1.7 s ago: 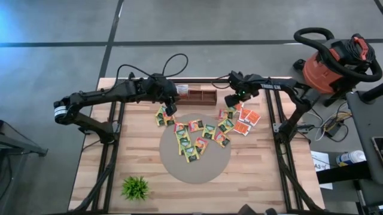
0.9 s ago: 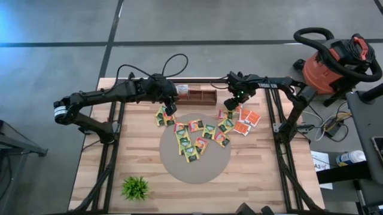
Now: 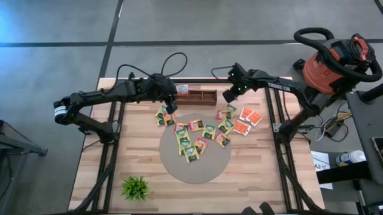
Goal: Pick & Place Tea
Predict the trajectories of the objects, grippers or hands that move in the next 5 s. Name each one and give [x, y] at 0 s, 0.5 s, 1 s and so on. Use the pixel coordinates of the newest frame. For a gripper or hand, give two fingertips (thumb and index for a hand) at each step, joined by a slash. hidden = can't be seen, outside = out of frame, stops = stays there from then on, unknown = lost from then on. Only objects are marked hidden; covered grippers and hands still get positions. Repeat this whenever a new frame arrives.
orange and white tea packet: [233, 93] [217, 91] [206, 84] [198, 73] [187, 72] [177, 78] [176, 82] [176, 83] [176, 85] stops
robot's left gripper: [177, 93]/[179, 96] [186, 92]/[187, 95] [193, 85]/[193, 88] [182, 80]/[183, 82] [169, 81]/[168, 79] [169, 79]/[167, 77] [171, 81]/[169, 78] [174, 78]/[171, 75] [176, 85]/[172, 82] stops
robot's right gripper: [231, 92]/[231, 92] [209, 88]/[209, 88] [206, 78]/[206, 78] [200, 66]/[200, 66] [190, 65]/[190, 65] [178, 75]/[178, 75] [177, 80]/[177, 80] [177, 79]/[177, 79] [177, 81]/[177, 81] [176, 83]/[177, 83] [177, 87]/[177, 87]

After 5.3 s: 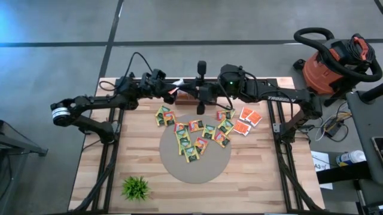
orange and white tea packet: [176, 87] [180, 86] [184, 92] [188, 98] [188, 100] [188, 99] [187, 99] [185, 94] [183, 91] hidden hidden
robot's left gripper: [178, 87]/[176, 86] [180, 85]/[180, 85] [188, 98]/[188, 98] [190, 100]/[190, 100] [190, 101]/[190, 101] [189, 101]/[189, 102] [187, 100]/[188, 103] [169, 100]/[172, 103] [163, 108]/[166, 110] stops
robot's right gripper: [178, 87]/[178, 87] [187, 91]/[187, 87] [203, 85]/[206, 78] [196, 97]/[197, 91] [191, 99]/[193, 93] [189, 96]/[190, 94] [190, 93]/[190, 93] [186, 90]/[186, 90] [184, 88]/[184, 88] [185, 91]/[185, 91] [186, 92]/[186, 92]

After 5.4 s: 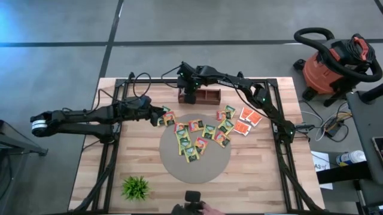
operator's hand: [199, 211]/[204, 205] [197, 209]/[200, 203] [204, 207]/[207, 199] [211, 205]/[213, 196] [211, 206]/[213, 198] [212, 207]/[214, 199] outside outside outside outside outside
robot's right gripper: [185, 91]/[186, 88] [181, 86]/[182, 83] [188, 87]/[189, 84] [192, 86]/[192, 84] [193, 90]/[194, 88] [193, 89]/[194, 87] [205, 95]/[206, 93] [179, 81]/[180, 80] [203, 88]/[204, 87] [227, 117]/[231, 117] [235, 131]/[242, 129]

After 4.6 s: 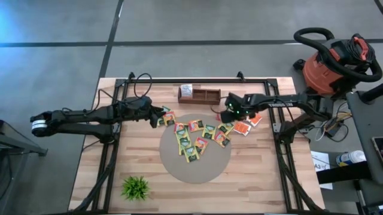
orange and white tea packet: [242, 128] [242, 128] [242, 128] hidden hidden hidden [192, 97] [191, 92] [190, 86] [189, 79] [189, 79]
robot's left gripper: [163, 110]/[166, 112] [163, 110]/[166, 112] [163, 110]/[166, 112] [163, 110]/[166, 112] [164, 109]/[166, 112] [170, 100]/[171, 102] [181, 105]/[181, 108] [182, 103]/[182, 104] [180, 90]/[178, 90] [183, 85]/[179, 85] [188, 84]/[184, 84]
robot's right gripper: [229, 121]/[234, 121] [237, 133]/[243, 130] [241, 134]/[245, 128] [241, 134]/[242, 131] [228, 132]/[228, 132] [211, 102]/[211, 102] [193, 99]/[193, 99] [187, 96]/[187, 96] [190, 85]/[189, 85] stops

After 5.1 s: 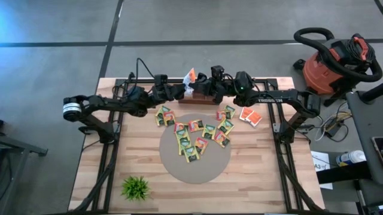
orange and white tea packet: [189, 79] [188, 79] [187, 78] [188, 80] [184, 99] [182, 112] [183, 113] [184, 112] stops
robot's left gripper: [188, 84]/[184, 84] [186, 83]/[185, 83] [185, 83]/[185, 83] [185, 84]/[185, 84] [186, 108]/[186, 108] [179, 111]/[179, 111] [181, 112]/[181, 112] [183, 110]/[183, 110] [184, 111]/[184, 111] [181, 112]/[181, 113] [177, 113]/[177, 114]
robot's right gripper: [189, 83]/[189, 83] [188, 85]/[188, 84] [187, 85]/[187, 85] [190, 89]/[189, 88] [205, 100]/[206, 97] [198, 107]/[199, 103] [190, 112]/[189, 106] [188, 112]/[187, 106] [187, 110]/[187, 109] stops

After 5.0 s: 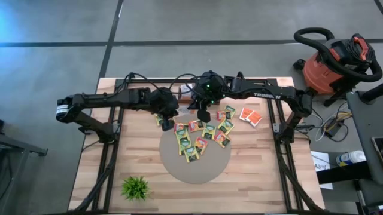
orange and white tea packet: [186, 110] [184, 103] [174, 89] [173, 88] [172, 88] [172, 88] [176, 94] [180, 102] [188, 104] [194, 105] [195, 103]
robot's left gripper: [177, 113]/[177, 114] [171, 106]/[172, 106] [165, 97]/[165, 97] [163, 91]/[164, 93] [173, 90]/[173, 93] [172, 91]/[172, 91] [174, 96]/[174, 96] [177, 104]/[177, 104] [189, 106]/[189, 106] [192, 106]/[192, 106] [192, 106]/[192, 106]
robot's right gripper: [188, 108]/[188, 108] [184, 99]/[184, 99] [176, 87]/[176, 87] [176, 86]/[176, 86] [176, 87]/[176, 87] [176, 87]/[176, 87] [179, 91]/[179, 89] [195, 103]/[195, 97] [195, 104]/[195, 98] [196, 104]/[196, 99] [196, 102]/[196, 102]

